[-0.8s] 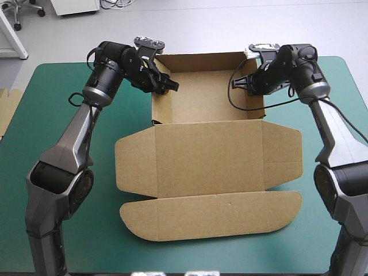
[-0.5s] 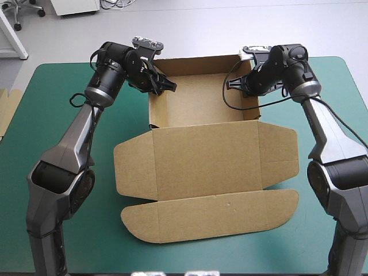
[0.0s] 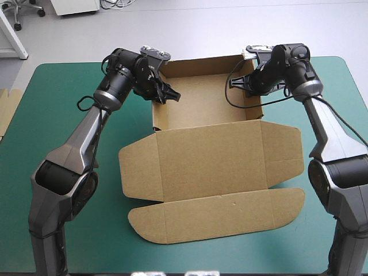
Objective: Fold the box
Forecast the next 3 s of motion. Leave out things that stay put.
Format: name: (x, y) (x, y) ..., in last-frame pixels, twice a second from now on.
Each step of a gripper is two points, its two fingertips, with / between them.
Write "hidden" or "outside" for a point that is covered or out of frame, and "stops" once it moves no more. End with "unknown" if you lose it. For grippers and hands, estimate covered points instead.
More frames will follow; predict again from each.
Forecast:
brown cardboard box: (212, 152) (207, 152) (208, 156) (204, 159) (199, 162) (201, 162) (202, 163)
left gripper: (179, 97)/(164, 102) (179, 99)/(166, 105) (183, 102)/(170, 108) (178, 104)/(166, 109) (173, 106)/(161, 110) (170, 103)/(159, 109) (167, 100)/(158, 108)
right gripper: (230, 82)/(231, 87) (232, 82)/(232, 88) (232, 88)/(232, 93) (226, 93)/(227, 98) (220, 97)/(221, 103) (222, 92)/(223, 97) (225, 86)/(226, 91)

